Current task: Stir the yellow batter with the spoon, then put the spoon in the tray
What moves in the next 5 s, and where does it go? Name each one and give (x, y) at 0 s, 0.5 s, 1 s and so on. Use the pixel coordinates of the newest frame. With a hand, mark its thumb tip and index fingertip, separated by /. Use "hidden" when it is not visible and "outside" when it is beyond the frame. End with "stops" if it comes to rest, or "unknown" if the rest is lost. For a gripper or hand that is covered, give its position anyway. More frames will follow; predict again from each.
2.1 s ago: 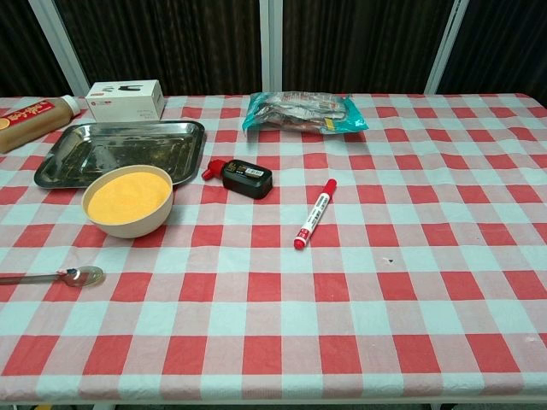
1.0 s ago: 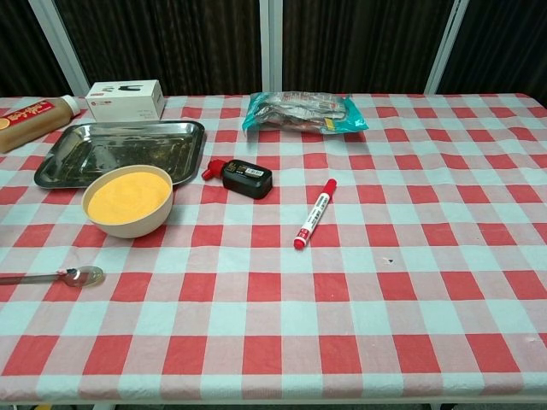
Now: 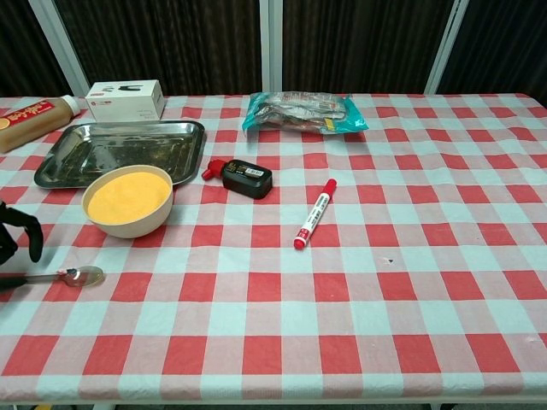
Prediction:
metal spoon: (51, 278) (51, 277) (51, 277) (50, 277) (48, 277) (32, 260) (28, 167) (84, 175) (97, 185) stops
left robot hand: (24, 280)/(35, 260) (32, 280)/(40, 267) (35, 281)/(42, 271) (35, 281)/(42, 272) (34, 280)/(44, 272) (20, 263)/(29, 255) (19, 170)/(26, 162) (68, 176)/(77, 168) (81, 182)/(97, 169) (82, 188)/(92, 175) (80, 191)/(87, 180)

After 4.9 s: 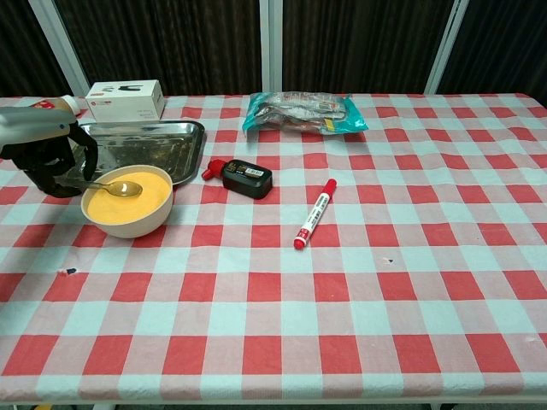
metal spoon: (96, 185) (96, 185) (92, 184) (85, 168) (94, 160) (99, 172) (108, 176) (104, 170) (95, 164) (99, 171) (100, 171)
left robot hand: (79, 191)/(87, 179) (81, 189)/(88, 180) (79, 185)/(85, 177) (66, 164)/(74, 156) (77, 154)/(85, 147) (84, 167)/(93, 159) (97, 175)/(106, 168) (88, 167)/(97, 159) (78, 156)/(87, 149) (85, 166)/(94, 159) (88, 169)/(96, 162)

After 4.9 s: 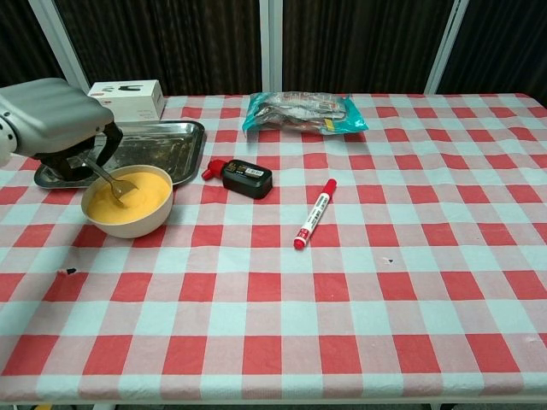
metal spoon: (102, 173) (92, 165) (91, 155) (89, 155) (89, 155) (89, 153) (89, 150) (99, 139) (104, 122) (100, 131) (115, 158)
left robot hand: (91, 172)/(98, 164) (76, 161)/(85, 153) (73, 143)/(82, 137) (72, 143)/(82, 137) (73, 143)/(83, 137) (74, 141)/(84, 135) (74, 138)/(84, 132) (82, 130)/(91, 123) (89, 121)/(95, 113) (87, 133)/(91, 126) (94, 134)/(107, 115)

